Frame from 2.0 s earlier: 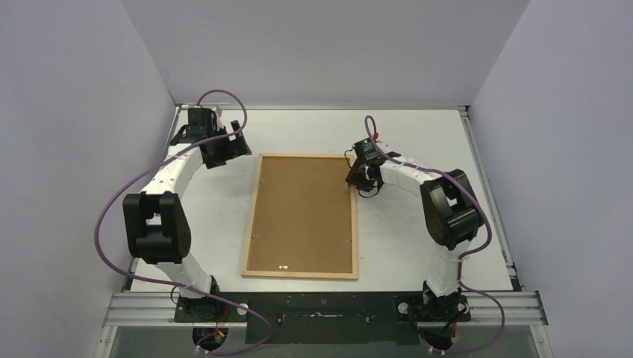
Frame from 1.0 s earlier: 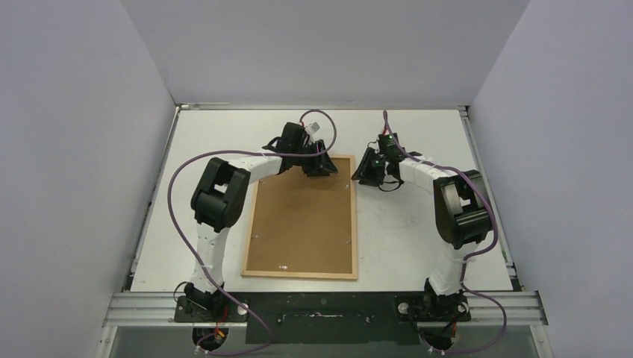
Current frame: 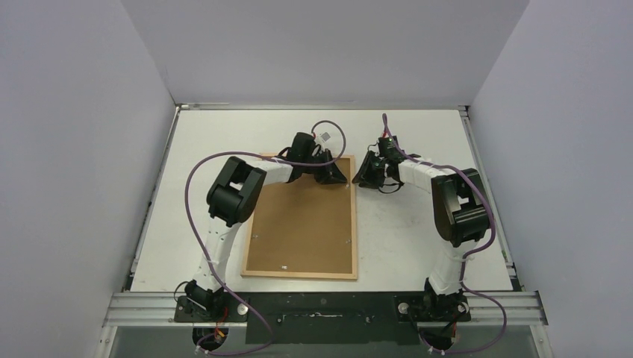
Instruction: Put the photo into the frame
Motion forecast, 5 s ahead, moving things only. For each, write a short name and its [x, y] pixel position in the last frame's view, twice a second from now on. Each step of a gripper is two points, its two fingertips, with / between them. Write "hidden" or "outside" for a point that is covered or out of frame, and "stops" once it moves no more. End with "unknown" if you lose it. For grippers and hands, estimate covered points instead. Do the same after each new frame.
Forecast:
robot's left gripper: [345, 181]/[346, 180] [344, 180]/[345, 180] [333, 175]/[335, 175] [333, 181]/[335, 180] stops

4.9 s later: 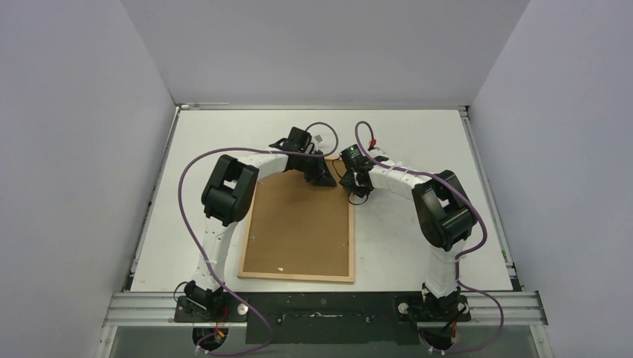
wooden picture frame: [301, 217] [301, 217] [301, 217] [301, 217] [301, 217] [309, 210] [324, 198] stops
robot's left gripper: [334, 186]/[335, 185] [334, 186]/[336, 184] [331, 183]/[334, 181] [310, 166]/[315, 164] [266, 167]/[283, 162] [237, 171]/[263, 163] [249, 204]/[268, 194] [252, 225]/[271, 215] [253, 228]/[264, 223] stops
robot's right gripper: [346, 187]/[354, 192] [345, 187]/[354, 192] [349, 185]/[355, 190] [345, 167]/[356, 173] [345, 174]/[357, 176] [359, 173]/[365, 175] [382, 175]/[394, 184] [357, 166]/[373, 171] [287, 217]/[292, 216] [286, 233]/[291, 231] [280, 236]/[284, 234]

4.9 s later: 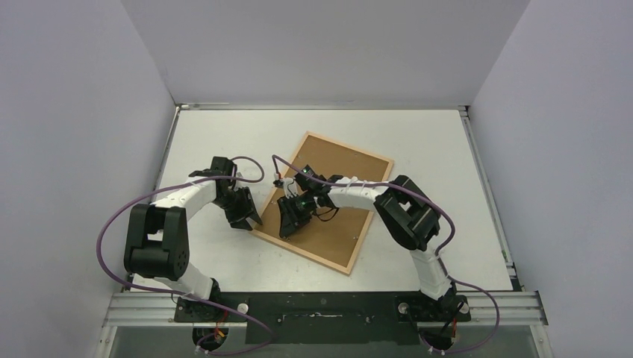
robot's left gripper: [253, 229]/[262, 224] [253, 230]/[262, 225] [253, 229]/[262, 224] [253, 228]/[261, 223] [254, 210]/[266, 203] [250, 198]/[268, 189] [256, 205]/[270, 198] [262, 213]/[270, 206] [268, 222]/[279, 213] [241, 207]/[259, 198] [254, 220]/[266, 212]
robot's right gripper: [280, 236]/[284, 234] [279, 239]/[282, 237] [280, 242]/[284, 240] [278, 242]/[283, 239] [297, 192]/[305, 191] [361, 178]/[383, 184] [368, 196]/[384, 202] [370, 195]/[378, 198] [371, 171]/[383, 174] [357, 178]/[366, 179] [362, 209]/[373, 211]

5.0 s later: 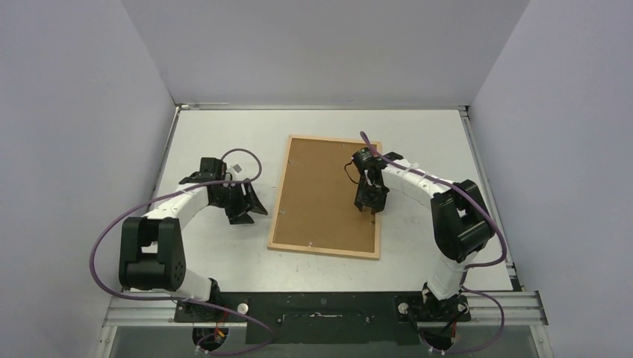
robot's left gripper: [254, 220]/[267, 213] [262, 232]/[274, 226] [268, 188]/[280, 183] [278, 179]/[286, 176] [281, 178]/[285, 176] [281, 178]/[285, 176] [282, 178]/[287, 176] [283, 178]/[287, 176] [283, 178]/[287, 176] [283, 178]/[287, 176] [276, 178]/[283, 174]

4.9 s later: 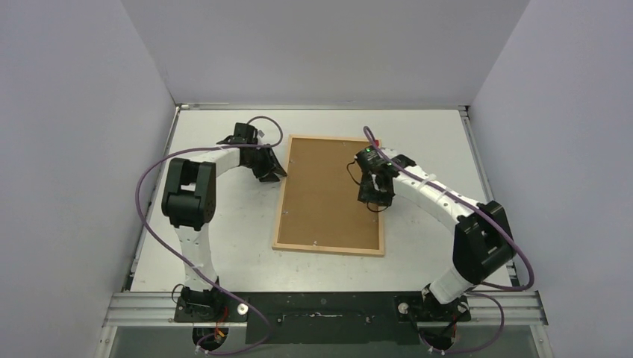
wooden picture frame: [332, 194] [332, 194] [332, 194] [333, 188] [333, 182] [334, 180] [330, 178] [328, 177] [322, 173] [322, 167] [331, 166]
robot's left gripper: [279, 179]/[286, 174] [237, 181]/[247, 173] [221, 204]/[232, 194] [222, 204]/[233, 195] [235, 205]/[245, 194] [267, 203]/[278, 193] [280, 201]/[287, 195] [280, 186]/[283, 184] [272, 166]/[277, 165] [273, 154]/[278, 156] [288, 162]/[294, 168]
robot's right gripper: [365, 201]/[378, 204] [289, 191]/[305, 190] [279, 192]/[291, 191] [282, 193]/[287, 192] [283, 180]/[288, 180] [284, 164]/[289, 165] [279, 161]/[285, 162] [280, 152]/[290, 154] [284, 135]/[308, 138] [306, 111]/[330, 122] [317, 123]/[340, 140]

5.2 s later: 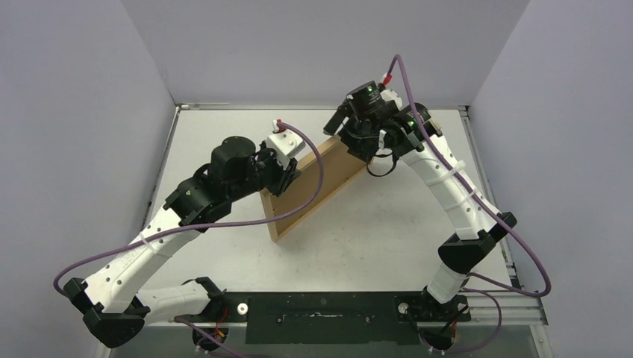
wooden picture frame: [335, 166] [340, 167] [341, 167] [336, 169] [320, 170] [307, 178] [305, 185] [307, 186] [316, 189] [318, 186] [324, 183]
robot's left gripper: [295, 164]/[300, 170] [304, 170]/[309, 176] [304, 170]/[312, 180] [304, 163]/[322, 181] [273, 156]/[295, 156] [244, 189]/[261, 181] [244, 201]/[262, 193] [248, 204]/[261, 198] [267, 222]/[277, 219] [292, 237]/[304, 237] [330, 241]/[341, 245]
robot's right gripper: [327, 131]/[350, 149] [343, 142]/[364, 160] [347, 143]/[354, 150] [363, 137]/[370, 143] [356, 155]/[362, 159] [346, 164]/[351, 167] [347, 176]/[357, 180] [352, 167]/[370, 172] [344, 169]/[362, 174] [329, 149]/[344, 152] [329, 139]/[344, 142]

